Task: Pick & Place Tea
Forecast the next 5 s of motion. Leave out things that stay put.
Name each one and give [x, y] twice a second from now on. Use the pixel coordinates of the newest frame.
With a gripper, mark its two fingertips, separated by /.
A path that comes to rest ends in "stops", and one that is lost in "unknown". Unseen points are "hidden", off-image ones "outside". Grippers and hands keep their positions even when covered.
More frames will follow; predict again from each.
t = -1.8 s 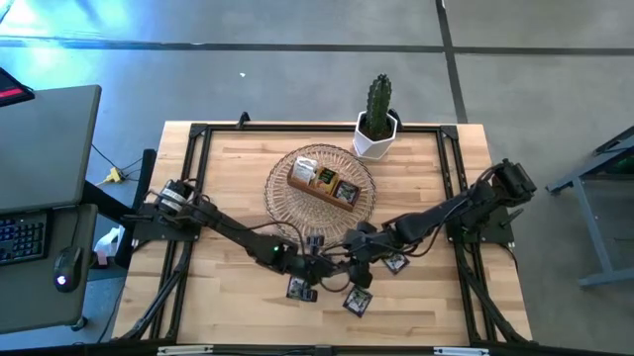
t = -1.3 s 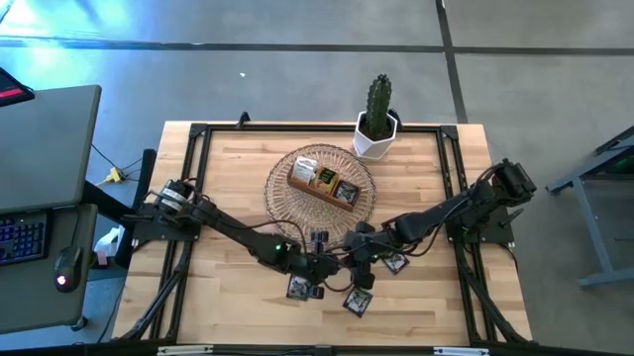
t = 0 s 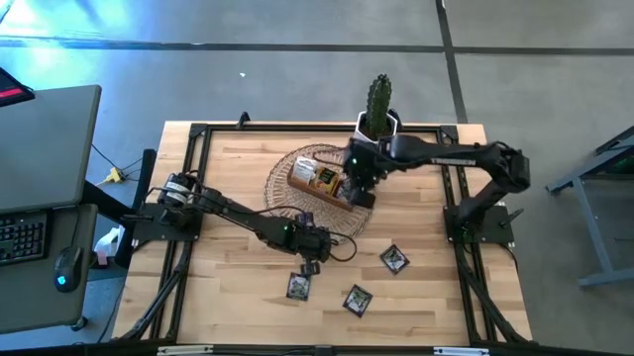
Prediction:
dark tea packet: [394, 259] [394, 259] [394, 259] [394, 259] [394, 259] hidden hidden hidden [389, 252] [370, 224] [351, 196]
robot's left gripper: [319, 240]/[320, 249] [319, 237]/[320, 246] [317, 231]/[319, 240] [309, 225]/[311, 234] [282, 220]/[284, 230] [291, 236]/[293, 245] [313, 243]/[315, 252] [314, 241]/[316, 251] [314, 241]/[316, 250] [312, 243]/[314, 253] [311, 244]/[312, 253]
robot's right gripper: [355, 184]/[356, 184] [349, 184]/[349, 184] [351, 184]/[352, 180] [345, 181]/[346, 175] [375, 212]/[375, 206] [382, 261]/[381, 255] [396, 262]/[392, 252] [395, 256]/[389, 244] [392, 253]/[389, 246] [358, 208]/[358, 207] [346, 171]/[347, 171]

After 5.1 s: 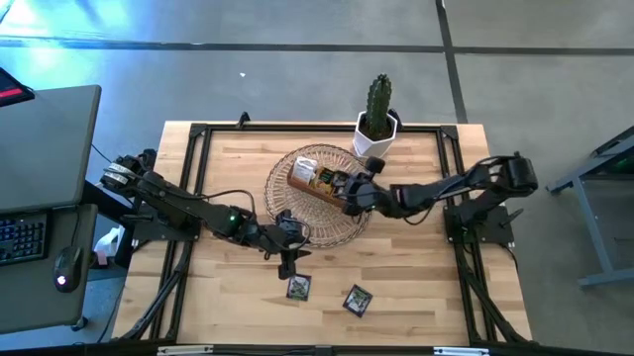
dark tea packet: [358, 301] [358, 301] [358, 301] [358, 301] [358, 301] [358, 301] [358, 301] [358, 301] [358, 296] [357, 289] [355, 281]
robot's left gripper: [311, 243]/[312, 253] [311, 240]/[312, 250] [311, 240]/[312, 249] [311, 239]/[312, 249] [307, 257]/[306, 267] [302, 275]/[301, 284] [309, 276]/[308, 285] stops
robot's right gripper: [346, 174]/[346, 174] [351, 181]/[351, 181] [350, 187]/[351, 182] [344, 196]/[346, 190] [342, 240]/[342, 240] [337, 281]/[337, 281] [353, 295]/[353, 289] [355, 294]/[354, 282] [359, 286]/[357, 275] [355, 272]/[355, 272] [355, 283]/[353, 278]

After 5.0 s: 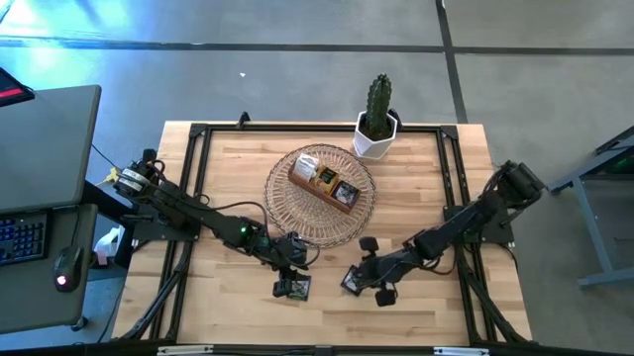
dark tea packet: [355, 281] [352, 281] [352, 279] [352, 273] [352, 266] [353, 260] [352, 261] [351, 262] [354, 266] [357, 270] [358, 272]
robot's right gripper: [355, 283]/[353, 278] [355, 283]/[352, 269] [357, 277]/[356, 271] [354, 267]/[354, 267] [352, 254]/[352, 253] [356, 258]/[355, 246] [356, 259]/[355, 249] [359, 257]/[358, 252] [356, 256]/[355, 243] [366, 274]/[361, 262] [368, 271]/[362, 259]

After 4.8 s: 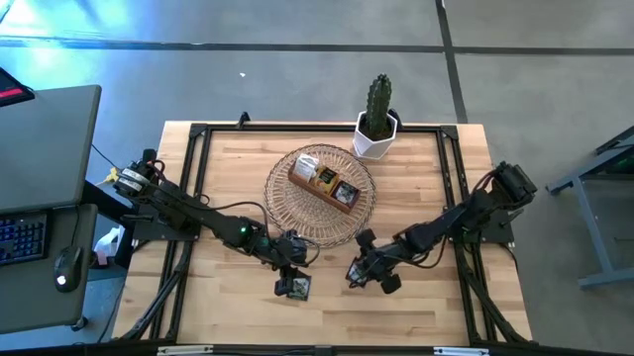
dark tea packet: [359, 273] [356, 272] [354, 263] [341, 201] [344, 191] [345, 190] [346, 192] hidden hidden hidden [353, 197]
robot's left gripper: [308, 268]/[308, 277] [309, 267]/[308, 276] [308, 267]/[308, 276] [310, 263]/[310, 273] [310, 263]/[310, 273] [311, 262]/[311, 272] [310, 262]/[310, 272] [310, 262]/[310, 272] [310, 262]/[310, 272] [310, 263]/[310, 272] [295, 284]/[294, 293]
robot's right gripper: [363, 274]/[357, 262] [369, 269]/[365, 258] [364, 261]/[363, 260] [344, 199]/[343, 198] [353, 186]/[353, 186] [354, 189]/[354, 186] [354, 193]/[351, 186] [341, 200]/[339, 197] [348, 199]/[348, 199] [336, 205]/[336, 205] [324, 263]/[323, 263]

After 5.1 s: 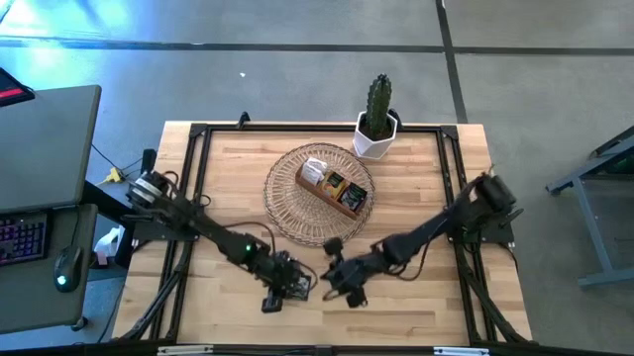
dark tea packet: [298, 287] [298, 285] [304, 287] [312, 289] [312, 286] [313, 284] [313, 281] [315, 277] [316, 272] [318, 265] hidden
robot's left gripper: [292, 289]/[291, 298] [288, 294]/[289, 304] [298, 274]/[299, 284] [302, 280]/[304, 288] [300, 281]/[304, 287] [304, 280]/[307, 287] [299, 276]/[301, 281] [303, 274]/[306, 279] [309, 266]/[309, 266] [313, 258]/[313, 258] [333, 206]/[333, 206]
robot's right gripper: [321, 275]/[321, 275] [305, 277]/[305, 277] [316, 293]/[316, 293] [320, 296]/[319, 296] [322, 294]/[322, 294] [320, 285]/[320, 285] [321, 284]/[321, 284] [319, 279]/[319, 279] [318, 282]/[318, 282] [325, 283]/[324, 276] [378, 251]/[380, 248]

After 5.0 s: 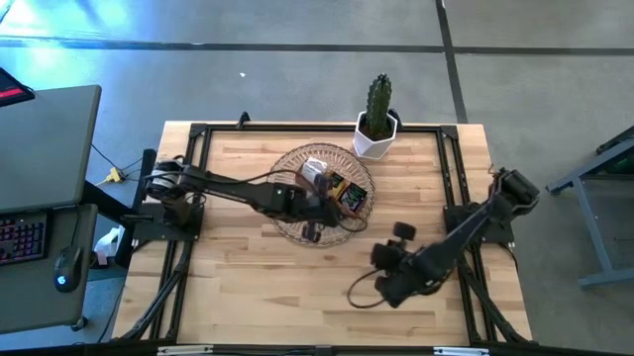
robot's left gripper: [333, 206]/[333, 206] [347, 193]/[347, 193] [347, 197]/[347, 197] [349, 194]/[346, 200] [319, 186]/[321, 196] [263, 192]/[267, 203] [248, 210]/[251, 220] [254, 192]/[255, 202] [253, 187]/[255, 195] [248, 188]/[249, 197] [249, 191]/[250, 200]
robot's right gripper: [378, 251]/[380, 248] [408, 244]/[408, 243] [403, 246]/[404, 246] [397, 248]/[397, 248] [398, 242]/[398, 241] [404, 242]/[404, 240] [413, 233]/[413, 231] [414, 230]/[413, 228] [420, 234]/[419, 232] [418, 235]/[417, 233] [406, 229]/[405, 227]

